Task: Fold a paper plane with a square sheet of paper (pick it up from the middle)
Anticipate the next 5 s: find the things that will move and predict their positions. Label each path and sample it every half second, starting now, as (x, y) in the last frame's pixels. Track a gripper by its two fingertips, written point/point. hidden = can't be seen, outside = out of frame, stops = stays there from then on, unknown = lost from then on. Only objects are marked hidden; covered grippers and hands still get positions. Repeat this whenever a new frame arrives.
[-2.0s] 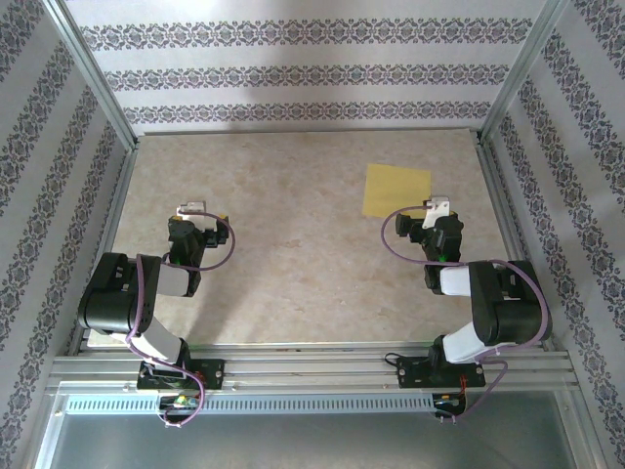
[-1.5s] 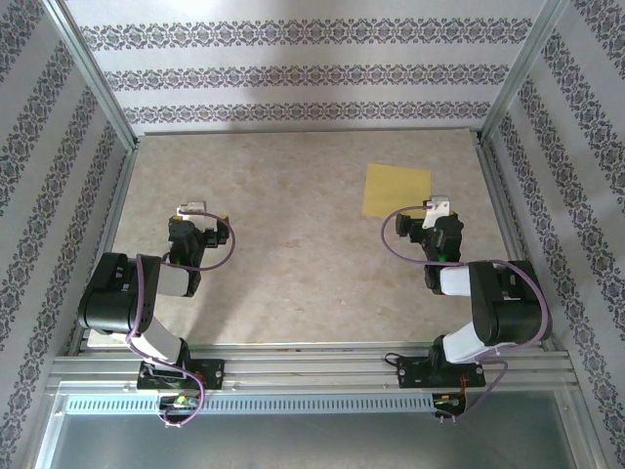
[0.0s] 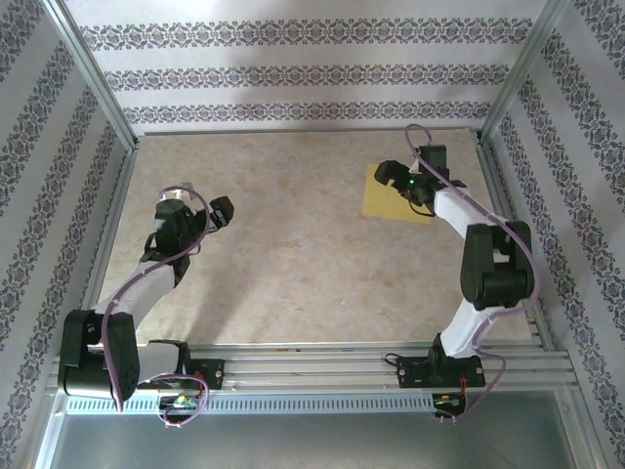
yellow square sheet of paper: (396, 192) (384, 206) (372, 220) (352, 236) (310, 253) stops
robot's left gripper: (198, 211)/(226, 201) (213, 215)/(238, 204) (221, 211)/(245, 200) (227, 216)/(252, 205) (231, 226)/(259, 213) (278, 247)/(309, 243) (293, 253)/(319, 251) (295, 257)/(319, 255) (297, 258)/(316, 256) (295, 252)/(320, 251) (293, 251)/(317, 249)
robot's right gripper: (381, 174)/(404, 189) (376, 189)/(397, 204) (365, 204)/(387, 217) (321, 239)/(345, 251) (296, 232)/(320, 246) (363, 226)/(392, 241) (373, 229)/(401, 243) (371, 229)/(399, 244) stops

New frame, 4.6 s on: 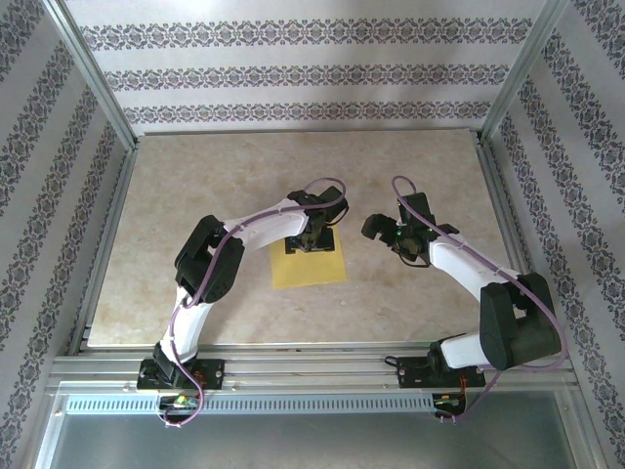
yellow square sheet of paper: (307, 255) (307, 255) (306, 255) (306, 253) (320, 246) (312, 248) (309, 250) (305, 252) (303, 253) stops
robot's left gripper: (296, 250)/(321, 248) (293, 252)/(316, 251) (297, 253)/(313, 252) (298, 253)/(310, 252) (312, 237)/(320, 235) (295, 247)/(302, 242) (291, 249)/(298, 245) (280, 251)/(292, 246) (285, 251)/(296, 247) (280, 253)/(289, 250) (277, 255)/(289, 252)
robot's right gripper: (369, 230)/(396, 245) (369, 230)/(396, 245) (369, 230)/(396, 245) (369, 230)/(396, 245) (358, 223)/(382, 238) (328, 233)/(344, 241) (306, 245)/(314, 249) (304, 251)/(311, 255) (301, 248)/(306, 250) (317, 236)/(324, 240) (315, 244)/(322, 248)

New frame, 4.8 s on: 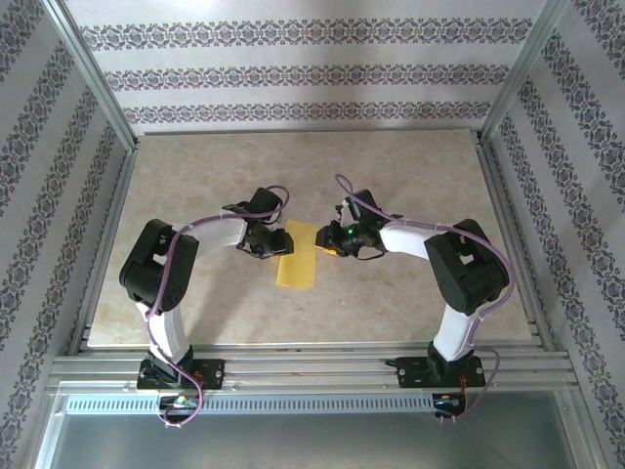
robot's left gripper: (279, 255)/(290, 253) (277, 255)/(290, 252) (277, 255)/(290, 252) (277, 255)/(290, 253) (277, 255)/(290, 253) (277, 255)/(290, 253) (277, 256)/(290, 254) (277, 256)/(290, 254) (277, 256)/(291, 254) (276, 253)/(292, 251) (297, 236)/(302, 235)
robot's right gripper: (316, 244)/(323, 248) (315, 244)/(322, 247) (314, 243)/(321, 247) (313, 244)/(320, 248) (313, 244)/(320, 248) (311, 245)/(318, 249) (305, 247)/(312, 250) (303, 247)/(310, 251) (305, 251)/(311, 254) (309, 253)/(314, 255) (312, 254)/(315, 255)

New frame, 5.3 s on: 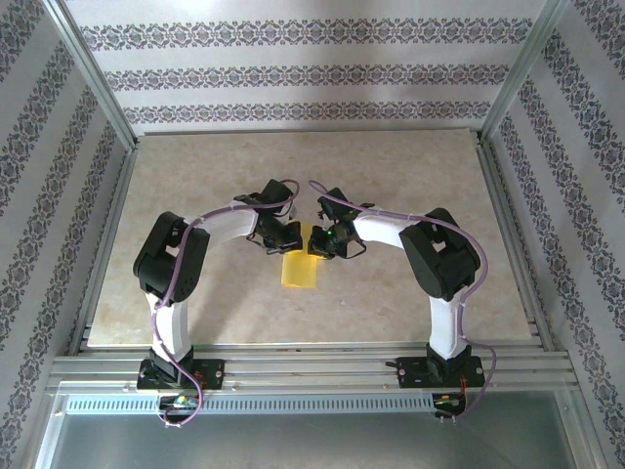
robot's left gripper: (299, 250)/(300, 250) (292, 256)/(292, 256) (288, 257)/(290, 257) (288, 257)/(289, 257) (288, 258)/(289, 257) (288, 255)/(293, 253) (290, 268)/(293, 267) (288, 270)/(291, 269) (290, 281)/(292, 280) (289, 264)/(292, 263) (289, 272)/(290, 272)

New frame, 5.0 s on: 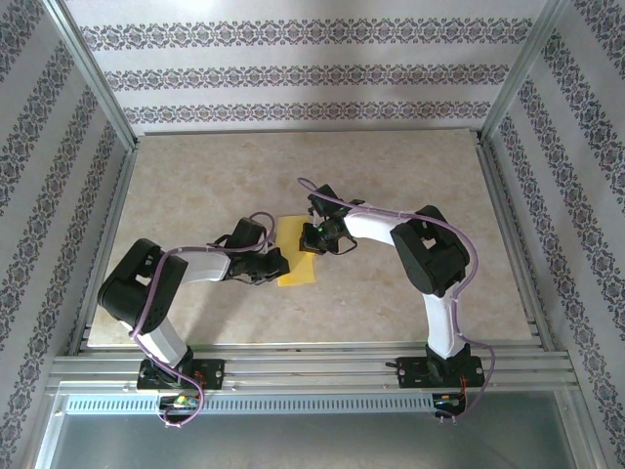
robot's left gripper: (289, 272)/(290, 272) (285, 285)/(286, 284) (290, 239)/(292, 239) (295, 236)/(296, 236) (293, 239)/(294, 238) (287, 234)/(289, 233) (287, 228)/(288, 228) (277, 224)/(279, 224) (286, 228)/(287, 227) (286, 239)/(288, 239) (285, 233)/(287, 232)

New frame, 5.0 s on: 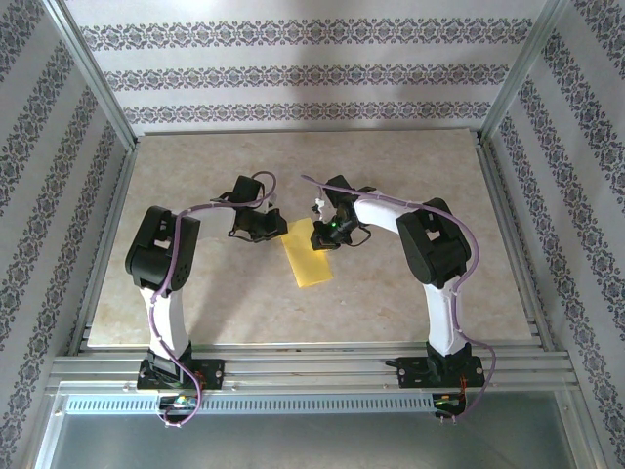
robot's left gripper: (285, 233)/(287, 232) (297, 251)/(298, 250) (300, 263)/(301, 263) (300, 264)/(301, 263) (291, 243)/(292, 243) stops
robot's right gripper: (316, 251)/(318, 251) (316, 251)/(318, 251) (317, 251)/(318, 252) (316, 251)/(318, 251) (316, 250)/(318, 251) (311, 247)/(313, 247) (291, 263)/(291, 263) (292, 267)/(292, 267) (297, 278)/(297, 278) (298, 288)/(299, 288) (301, 264)/(305, 265)

